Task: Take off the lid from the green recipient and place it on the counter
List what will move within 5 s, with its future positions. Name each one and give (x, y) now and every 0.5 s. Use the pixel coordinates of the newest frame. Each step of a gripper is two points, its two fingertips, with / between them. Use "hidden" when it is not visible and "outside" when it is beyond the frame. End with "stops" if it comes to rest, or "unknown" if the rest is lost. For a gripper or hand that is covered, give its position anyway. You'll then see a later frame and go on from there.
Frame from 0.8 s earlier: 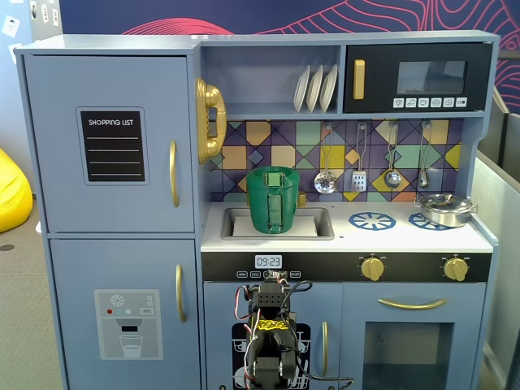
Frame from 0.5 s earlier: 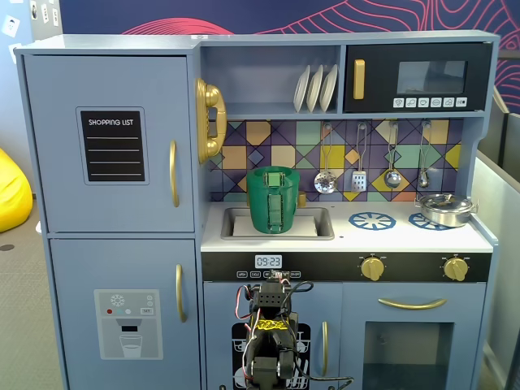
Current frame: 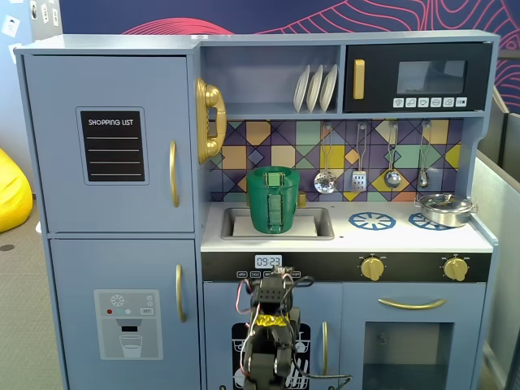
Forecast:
green lid: (273, 176) (273, 176) (273, 176) (273, 176) (273, 175) (274, 170) (284, 166) (344, 175) (379, 204) (382, 224) (380, 227)
black robot gripper: (271, 296)/(284, 297) (260, 209)/(290, 209) (260, 194)/(290, 194) (261, 181)/(289, 181) (267, 177)/(283, 177) (267, 173)/(283, 172) (274, 169)/(290, 168) (327, 177)/(343, 177) (361, 205)/(375, 208) (364, 223)/(378, 227) (361, 225)/(379, 229)

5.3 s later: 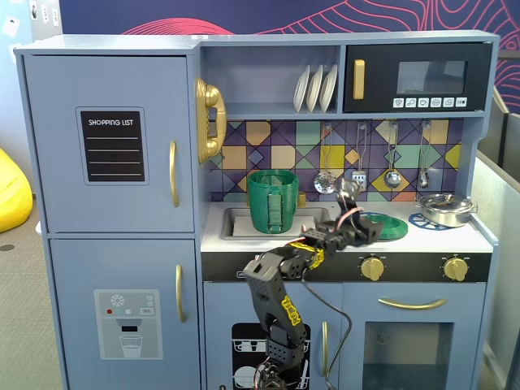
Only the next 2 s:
black robot gripper: (357, 223)/(379, 227) (293, 228)/(313, 232) (274, 290)/(284, 291) (271, 307)/(278, 307) (271, 305)/(278, 305)

